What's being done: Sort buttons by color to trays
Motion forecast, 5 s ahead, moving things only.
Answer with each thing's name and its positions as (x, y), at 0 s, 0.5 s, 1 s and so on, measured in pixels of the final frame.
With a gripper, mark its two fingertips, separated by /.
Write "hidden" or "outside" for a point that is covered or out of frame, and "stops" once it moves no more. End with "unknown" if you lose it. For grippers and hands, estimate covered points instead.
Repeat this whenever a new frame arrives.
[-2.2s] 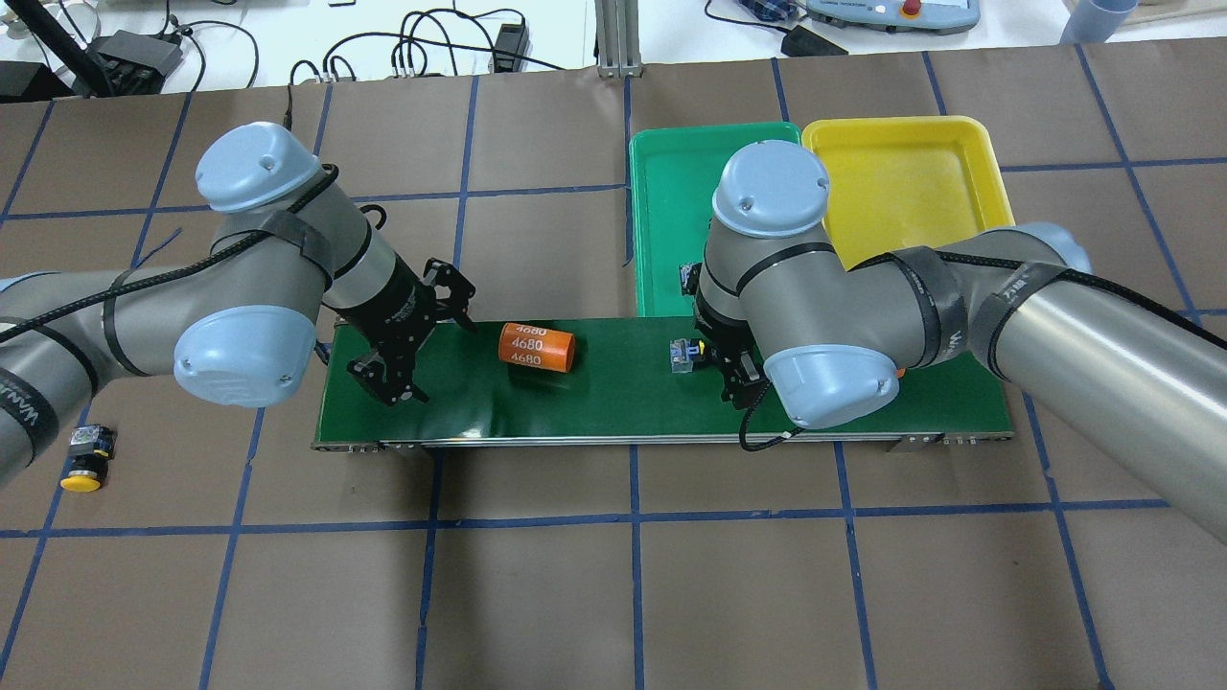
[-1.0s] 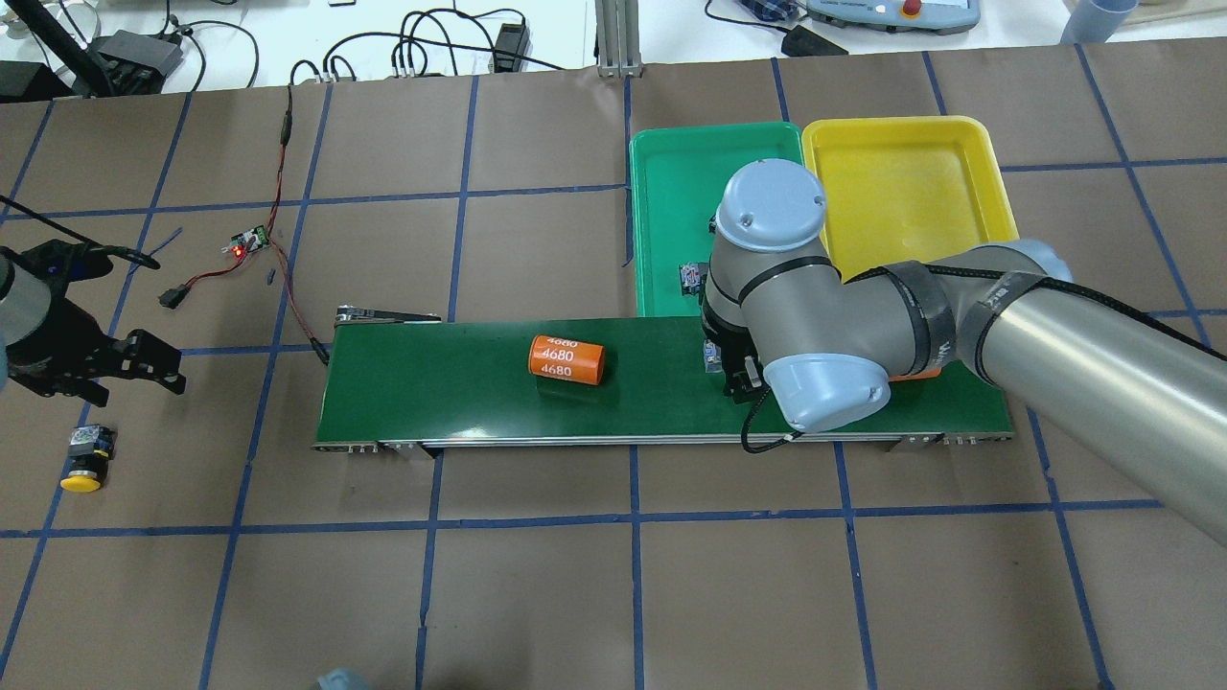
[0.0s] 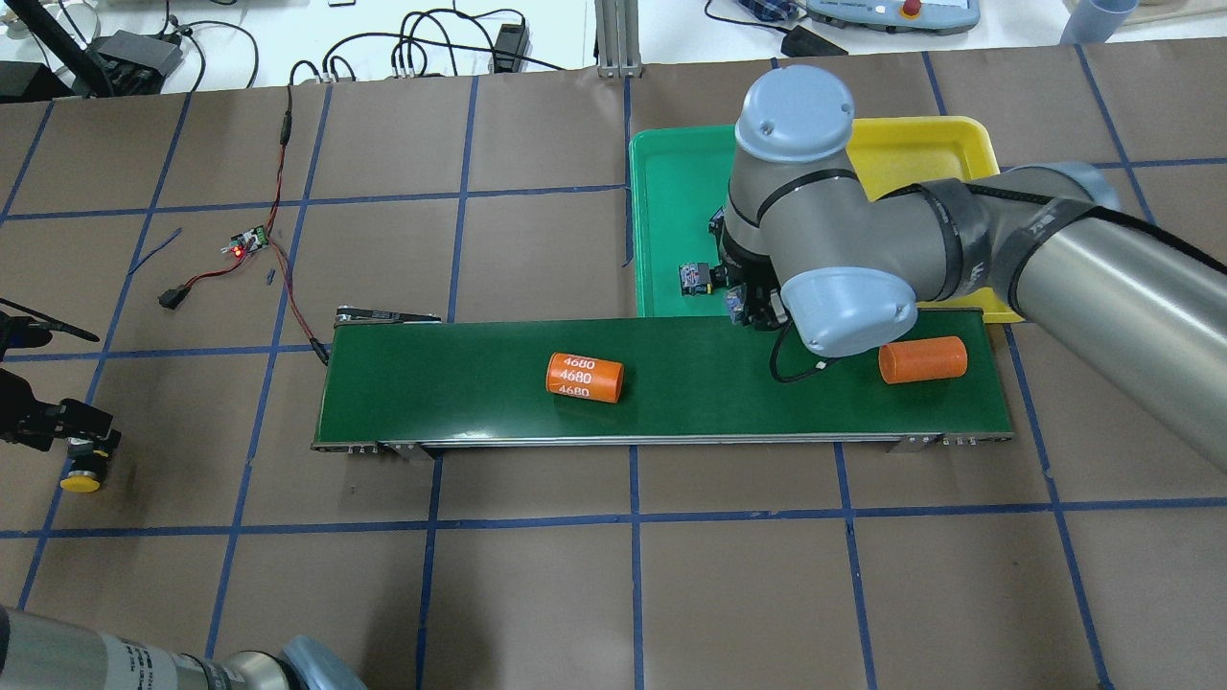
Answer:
orange cylinder marked 4680: (585, 378) (605, 370) (619, 367) (631, 366) (646, 364) (659, 364) (674, 364) (689, 366) (703, 371) (717, 368) (733, 370)
plain orange cylinder: (922, 360) (940, 358) (954, 358) (968, 358) (984, 355) (998, 355) (1056, 356) (1076, 357) stops
yellow push button: (759, 301) (856, 249) (914, 237) (943, 232) stops
yellow push button: (86, 458) (105, 439) (132, 413) (204, 374) (316, 340) (422, 339) (506, 367) (541, 378) (555, 378) (567, 378) (583, 377)
robot's left gripper: (59, 442)/(118, 439) (80, 442)/(110, 441) (101, 415)/(129, 416) (197, 360)/(227, 358) (299, 331)/(329, 318) (421, 343)/(443, 319) (498, 378)/(512, 349) (486, 389)/(515, 327) (417, 351)/(475, 294) (348, 302)/(436, 266) (332, 256)/(429, 256)
robot's right gripper: (758, 277)/(771, 299) (883, 220)/(904, 237) (930, 212)/(953, 225) (930, 190)/(990, 222) (965, 180)/(1047, 220) (979, 203)/(1074, 246) (973, 217)/(1068, 258) (991, 227)/(1090, 263) stops

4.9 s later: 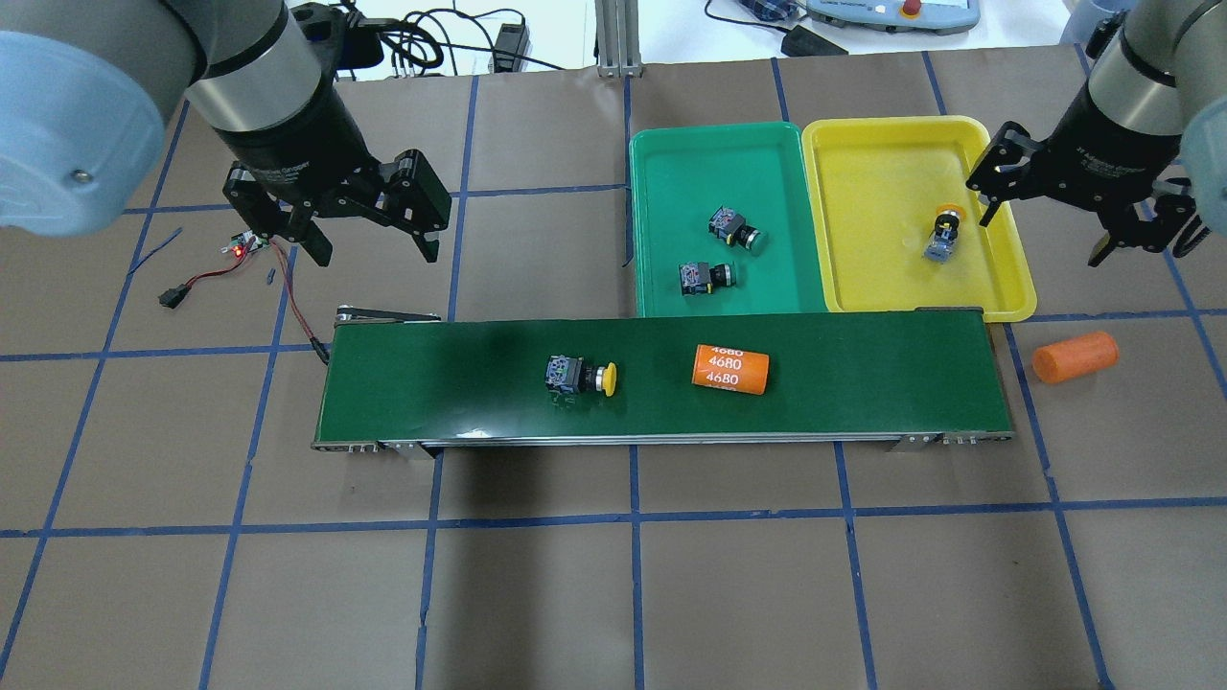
orange cylinder marked 4680: (730, 370) (746, 370) (761, 370) (776, 369) (790, 368) (803, 368) (817, 368) (831, 368) (846, 368) (860, 368) (873, 368)
yellow push button: (581, 378) (595, 376) (609, 376) (624, 376) (639, 376) (652, 376) (664, 375) (677, 374) (690, 372) (701, 366) (711, 355)
robot's left gripper: (336, 258)/(433, 252) (331, 247)/(429, 252) (320, 242)/(420, 246) (309, 235)/(407, 236) (306, 228)/(403, 227) (303, 230)/(401, 230) (302, 236)/(400, 235) (305, 237)/(403, 237) (305, 237)/(402, 237) (302, 232)/(400, 232) (300, 221)/(399, 221)
robot's right gripper: (990, 219)/(1089, 256) (989, 218)/(1088, 255) (987, 220)/(1086, 258) (921, 226)/(1008, 275) (792, 255)/(847, 321) (739, 271)/(764, 344) (732, 307)/(751, 380) (698, 315)/(713, 386) (686, 325)/(700, 395) (688, 330)/(701, 398) (699, 343)/(707, 376)

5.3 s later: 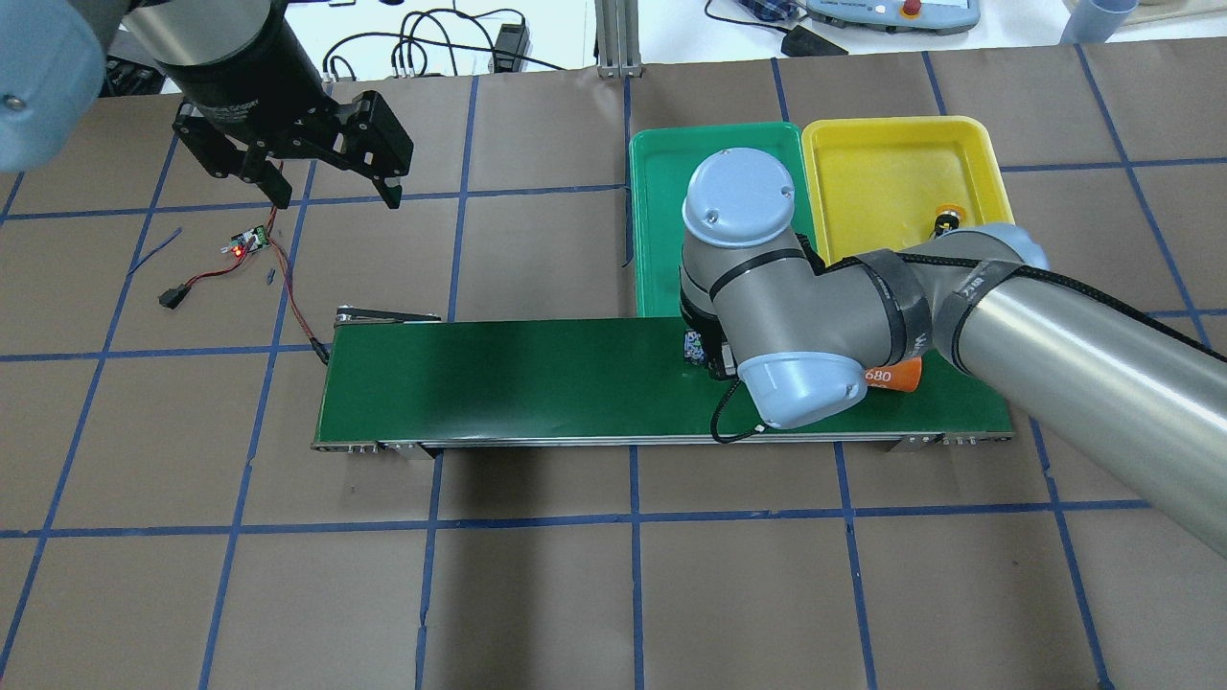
orange cylinder marked 4680: (882, 368) (894, 367) (906, 366) (920, 366) (931, 366) (944, 365) (958, 365) (971, 363) (984, 362) (1008, 369) (1053, 396)
yellow push button: (717, 347) (771, 284) (838, 224) (893, 195) (907, 191) (897, 206) (886, 223) (880, 232) stops
robot's right gripper: (706, 329)/(713, 360) (728, 274)/(738, 304) (824, 210)/(844, 236) (883, 182)/(909, 202) (884, 187)/(914, 204) (878, 175)/(939, 206) (915, 176)/(1007, 200) (920, 209)/(1029, 223) (871, 258)/(981, 262) (881, 268)/(991, 272) (888, 260)/(1001, 265)

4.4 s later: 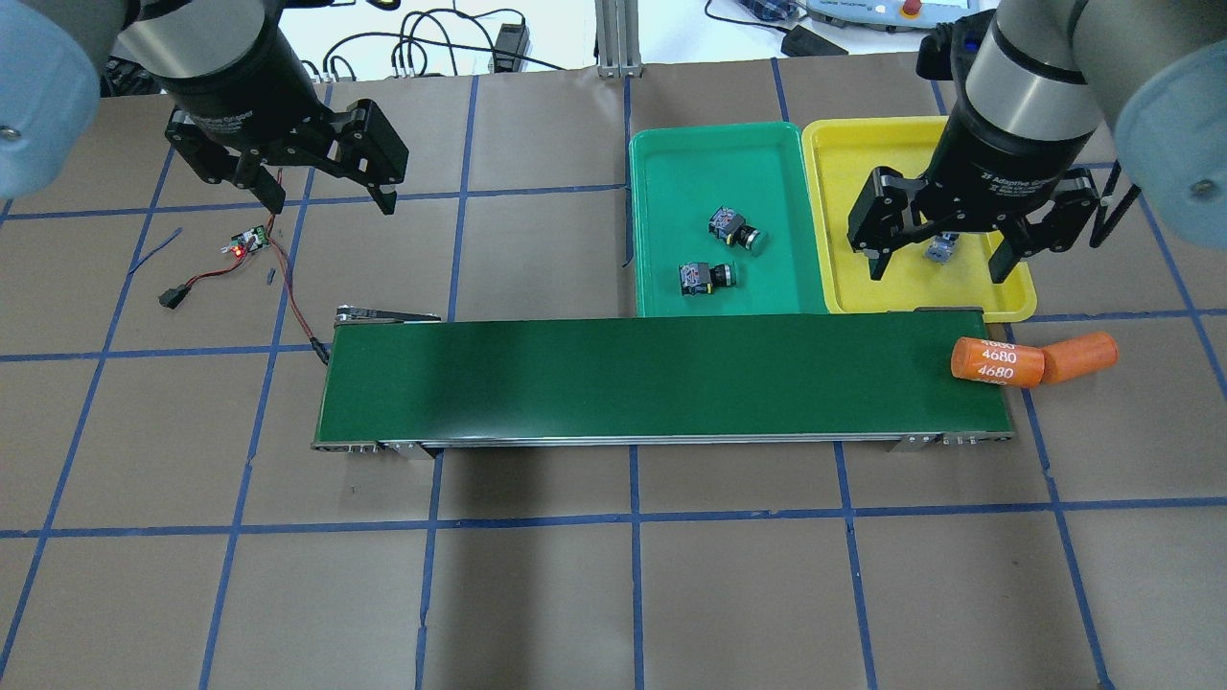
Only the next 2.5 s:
orange cylinder marked 4680: (997, 362) (1042, 389) (1083, 414) stops

